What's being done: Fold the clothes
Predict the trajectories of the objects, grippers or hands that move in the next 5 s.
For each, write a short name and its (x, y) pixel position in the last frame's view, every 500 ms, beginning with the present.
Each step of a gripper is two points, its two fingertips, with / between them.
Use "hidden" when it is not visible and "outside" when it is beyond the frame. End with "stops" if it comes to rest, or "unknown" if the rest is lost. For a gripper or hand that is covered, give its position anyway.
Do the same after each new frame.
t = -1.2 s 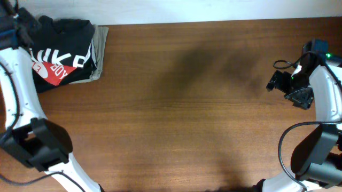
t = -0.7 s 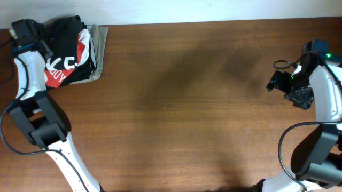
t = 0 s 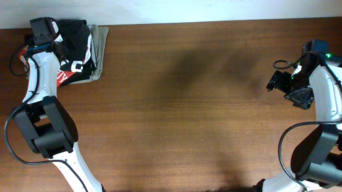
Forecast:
robot's left gripper: (67, 50)/(70, 48) (50, 39)/(56, 36) (42, 37)/(59, 30) (36, 44)/(65, 32) (36, 44)/(66, 32) (36, 44)/(66, 32) (36, 44)/(66, 32) (36, 44)/(66, 32) (45, 64)/(73, 51) (68, 96)/(98, 87) (78, 121)/(107, 117)
robot's right gripper: (269, 90)/(293, 104) (269, 90)/(293, 104) (270, 84)/(294, 98) (259, 80)/(283, 93) (258, 97)/(285, 103) (223, 113)/(248, 100) (227, 121)/(253, 113) stops

